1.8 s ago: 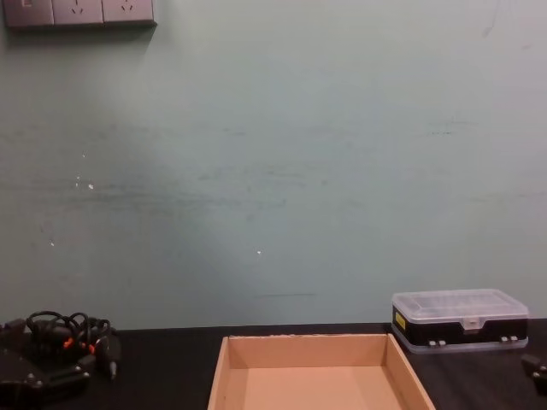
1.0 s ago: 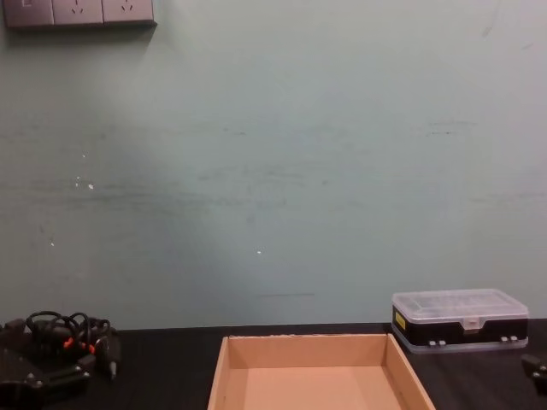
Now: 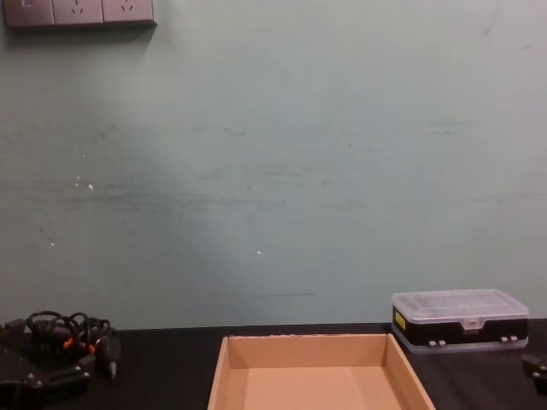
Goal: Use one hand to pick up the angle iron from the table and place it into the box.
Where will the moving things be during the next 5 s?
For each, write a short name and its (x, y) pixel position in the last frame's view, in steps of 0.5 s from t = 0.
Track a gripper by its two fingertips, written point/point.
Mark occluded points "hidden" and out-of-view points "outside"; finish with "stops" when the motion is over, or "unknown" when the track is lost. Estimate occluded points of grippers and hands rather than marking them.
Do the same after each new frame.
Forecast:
robot's right gripper: (530, 365)/outside (525, 341)/outside outside outside outside outside outside outside outside outside outside

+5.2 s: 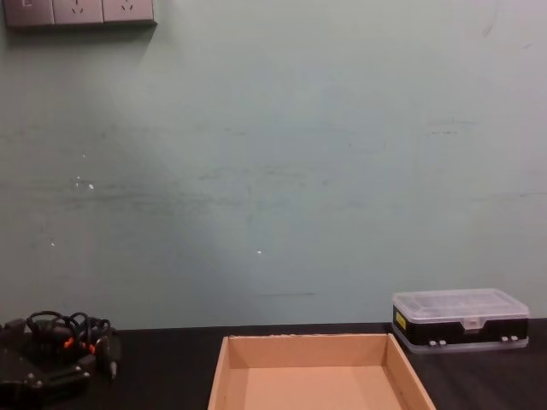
silver angle bracket: hidden hidden (373, 335) (343, 338) (337, 366) (339, 383) (339, 387) (339, 390) stops
robot's right gripper: outside (441, 394)/(449, 369) (363, 321)/(380, 308) (325, 323)/(344, 313) (326, 360)/(346, 349) (324, 367)/(343, 355) (321, 368)/(346, 353) (313, 374)/(356, 348) (314, 369)/(357, 343) (335, 347)/(378, 320) (393, 366)/(436, 336)

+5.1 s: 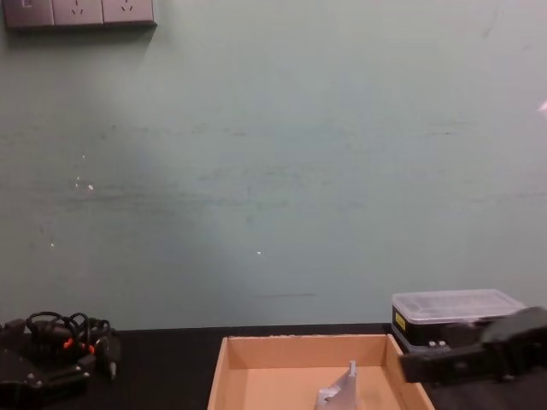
robot's right gripper: (406, 369)/(448, 336) outside/(524, 395) outside outside outside outside outside outside outside outside (411, 382)/(434, 356)

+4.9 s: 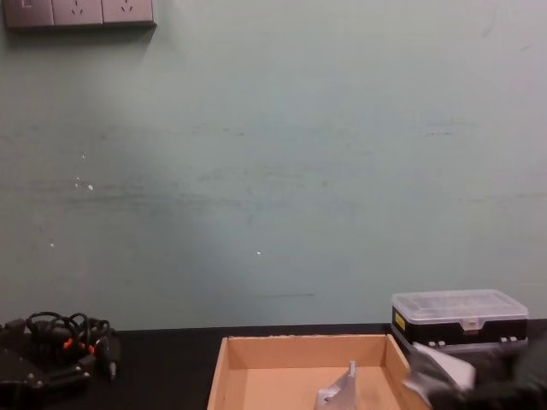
silver angle bracket: (438, 378) (365, 359) (324, 371) (306, 378) (303, 383) (309, 407) stops
robot's right gripper: (434, 400)/(455, 372) (356, 374)/(380, 352) (306, 387)/(331, 366) (292, 395)/(317, 375) (291, 398)/(315, 377) (288, 399)/(318, 374) (282, 406)/(327, 368) (287, 395)/(333, 357) (312, 398)/(361, 355) outside/(381, 403) outside

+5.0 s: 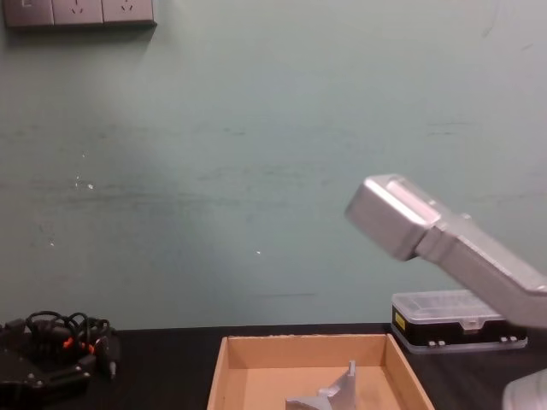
robot's right gripper: outside outside outside outside outside outside outside outside outside (306, 381)/(331, 362) (311, 353)/(334, 337)

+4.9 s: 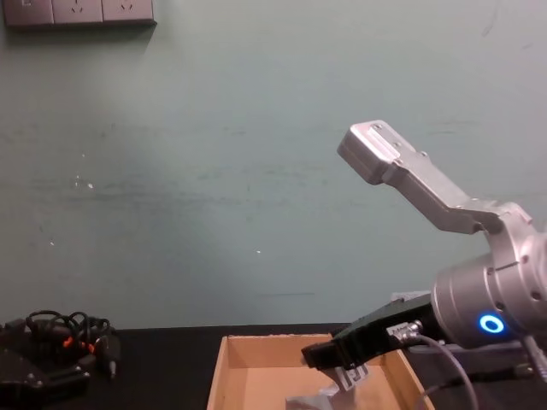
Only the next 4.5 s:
slotted silver angle bracket: (338, 368) (324, 351) (307, 360) (307, 368) (305, 378) (301, 386) stops
robot's right gripper: (310, 357)/(334, 340) (296, 341)/(318, 326) (280, 353)/(302, 339) (283, 362)/(305, 347) (277, 365)/(308, 344) (268, 370)/(316, 338) (275, 354)/(324, 322) (317, 363)/(372, 329) (352, 376)/(412, 335) (357, 377)/(419, 335)

